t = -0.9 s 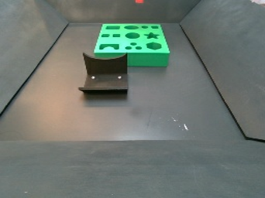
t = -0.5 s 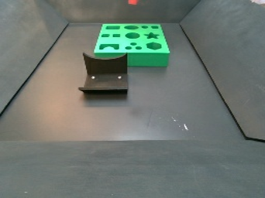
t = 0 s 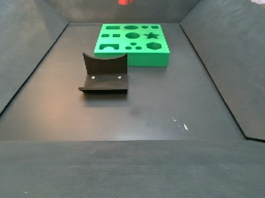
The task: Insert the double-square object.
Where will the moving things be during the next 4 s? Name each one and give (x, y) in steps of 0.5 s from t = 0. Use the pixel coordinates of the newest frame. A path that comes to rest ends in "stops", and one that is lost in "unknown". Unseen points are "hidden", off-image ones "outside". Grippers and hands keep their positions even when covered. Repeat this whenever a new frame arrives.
red double-square peg: (125, 2) (125, 4) (127, 4) (126, 3) (121, 8) (116, 12) (110, 14) (108, 14) (110, 14)

